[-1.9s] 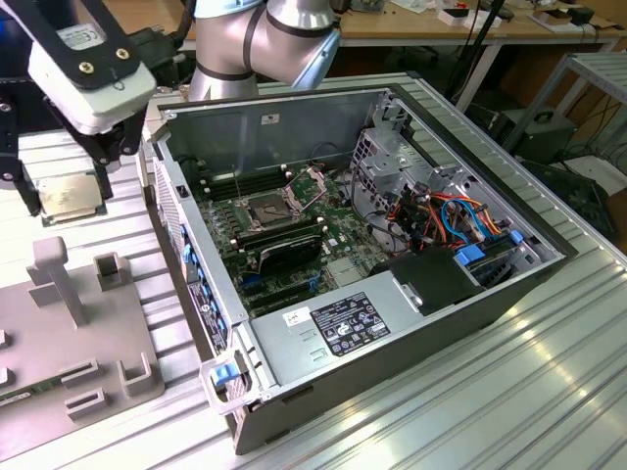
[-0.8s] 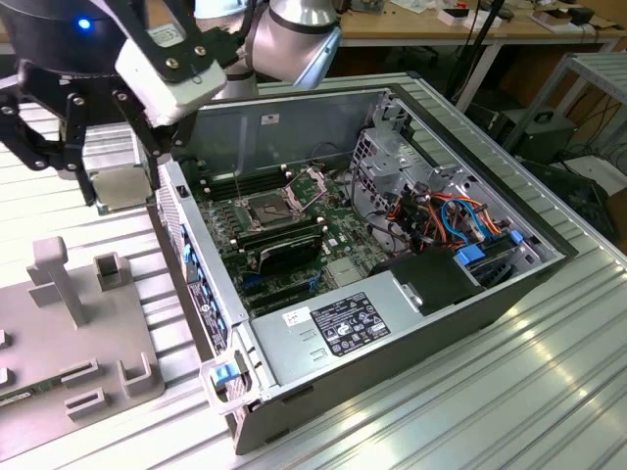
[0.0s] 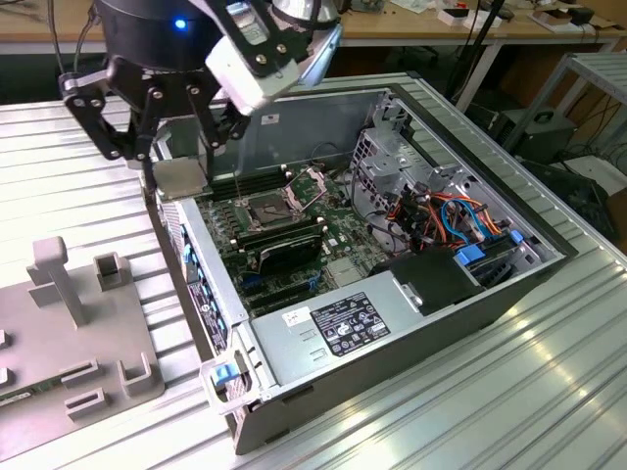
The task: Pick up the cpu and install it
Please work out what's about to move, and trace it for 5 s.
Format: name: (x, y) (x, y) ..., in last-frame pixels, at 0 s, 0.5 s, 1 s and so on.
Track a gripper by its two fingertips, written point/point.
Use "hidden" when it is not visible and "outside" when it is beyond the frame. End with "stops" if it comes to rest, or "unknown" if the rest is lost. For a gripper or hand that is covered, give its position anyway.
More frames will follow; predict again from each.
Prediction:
silver CPU chip: (180, 178) (208, 174) (236, 169) (264, 165) (291, 161) (302, 158) (309, 156) (316, 154) (323, 153) (324, 154) (323, 158)
gripper: (201, 176)/(152, 186) (228, 171)/(181, 181) (255, 167)/(211, 175) (285, 161)/(245, 169) (309, 157)/(271, 165) (332, 153)/(297, 160) (339, 152)/(304, 159) (338, 152)/(304, 158) stops

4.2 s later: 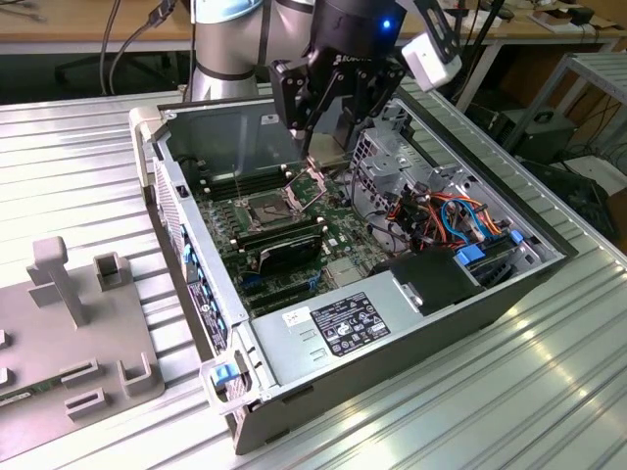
silver CPU chip: (325, 152) (324, 156) (323, 159) (321, 163) (320, 167) (318, 171) (315, 175) (312, 179) (307, 181) (304, 182) (299, 181)
gripper: (336, 147)/(302, 153) (335, 146)/(302, 153) (334, 152)/(301, 158) (334, 158)/(302, 164) (331, 164)/(300, 171) (329, 169)/(299, 175) (326, 173)/(297, 180) (323, 178)/(294, 184) (320, 180)/(291, 187) (314, 181)/(286, 187) (309, 180)/(282, 186)

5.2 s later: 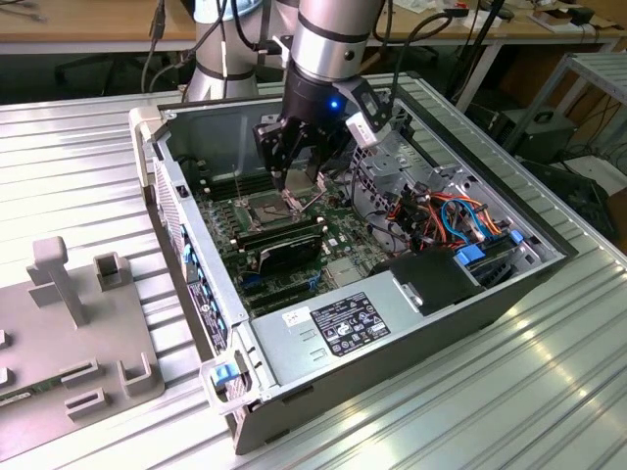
silver CPU chip: (297, 181) (293, 181) (290, 180) (287, 180) (284, 180) (282, 182) (280, 185) stops
gripper: (308, 179)/(281, 185) (304, 177)/(277, 183) (301, 176)/(274, 182) (297, 176)/(271, 182) (294, 178)/(268, 183) (294, 178)/(268, 183) (293, 180)/(267, 186) (290, 185)/(264, 191) stops

